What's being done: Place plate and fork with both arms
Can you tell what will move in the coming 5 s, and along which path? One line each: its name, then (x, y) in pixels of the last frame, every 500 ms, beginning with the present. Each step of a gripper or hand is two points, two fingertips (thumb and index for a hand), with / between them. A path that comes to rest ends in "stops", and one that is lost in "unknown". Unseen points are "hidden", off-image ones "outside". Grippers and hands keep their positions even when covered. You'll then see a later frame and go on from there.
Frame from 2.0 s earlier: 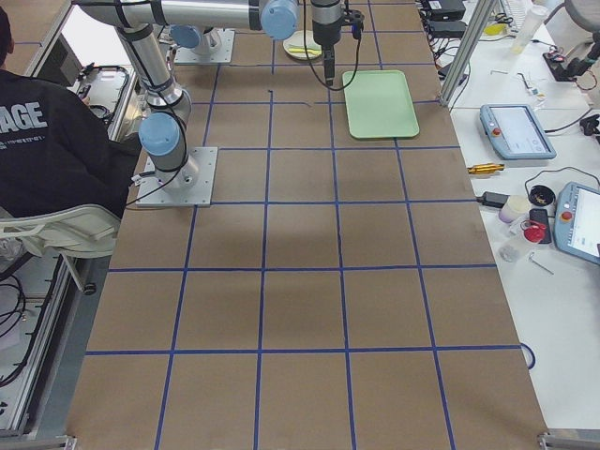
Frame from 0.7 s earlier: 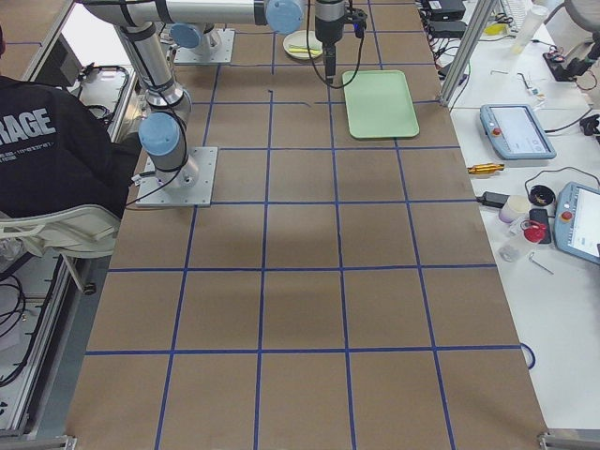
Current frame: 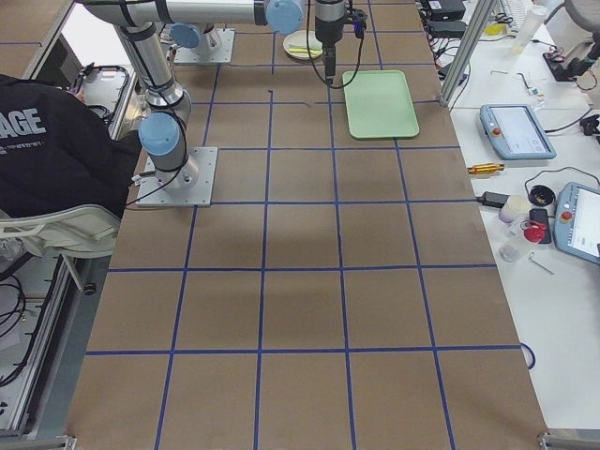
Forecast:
round off-white plate: (305, 45) (305, 45) (305, 45) (305, 45) (305, 45) (305, 44) (309, 44) (321, 42) (346, 58) (367, 73) (377, 86)
yellow plastic fork: (305, 51) (305, 51) (305, 51) (305, 51) (305, 51) (305, 50) (309, 49) (321, 48) (345, 64) (366, 80) (377, 94)
pale green spoon: (303, 46) (303, 46) (303, 46) (303, 46) (303, 46) (303, 45) (307, 44) (319, 43) (343, 59) (364, 74) (374, 87)
black smartphone: hidden hidden hidden hidden hidden hidden hidden (95, 115) (65, 125) (43, 132) (45, 132)
hand on the left: outside outside outside outside outside outside outside (71, 114)/(67, 107) (33, 131)/(33, 122) (5, 142)/(9, 134) (6, 142)/(9, 134)
hand on the right: outside outside outside outside outside outside outside (90, 123)/(107, 115) (62, 135)/(77, 123) (42, 145)/(56, 130) (44, 146)/(58, 131)
robot's left gripper: outside outside outside/(323, 4) (311, 7)/(311, 19) (303, 23)/(303, 32) (302, 31)/(302, 35) (303, 33)/(303, 34) (316, 31)/(316, 31) (343, 41)/(343, 41) (368, 68)/(368, 68) (376, 79)/(376, 79)

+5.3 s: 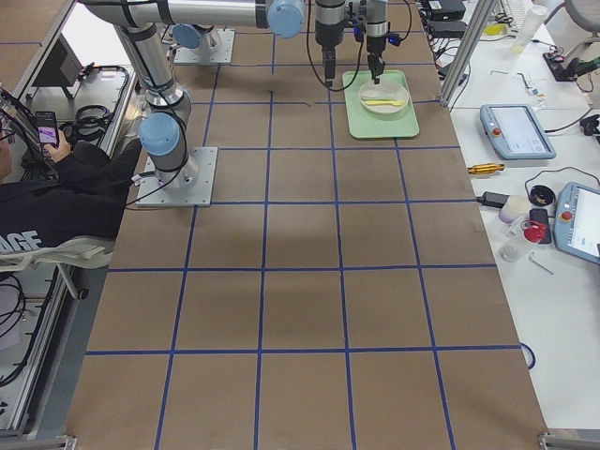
robot's left gripper: (375, 81)/(376, 82) (369, 62)/(375, 68) (345, 36)/(348, 45) outside/(330, 6) outside outside outside outside stops
robot's right gripper: (327, 68)/(329, 86) (327, 68)/(329, 86) (327, 68)/(328, 87) (326, 69)/(328, 87) (327, 69)/(330, 87) (348, 69)/(354, 86) (368, 79)/(373, 95) (371, 93)/(374, 107) (381, 96)/(383, 105) (379, 97)/(380, 105) (377, 96)/(378, 104)

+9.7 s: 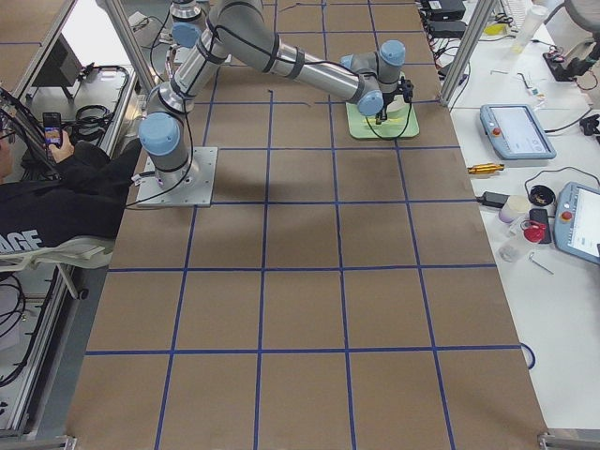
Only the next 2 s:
robot's right gripper: (378, 120)/(378, 123) (373, 98)/(376, 113) (344, 63)/(347, 80) (316, 48)/(318, 66) (316, 53)/(318, 70)

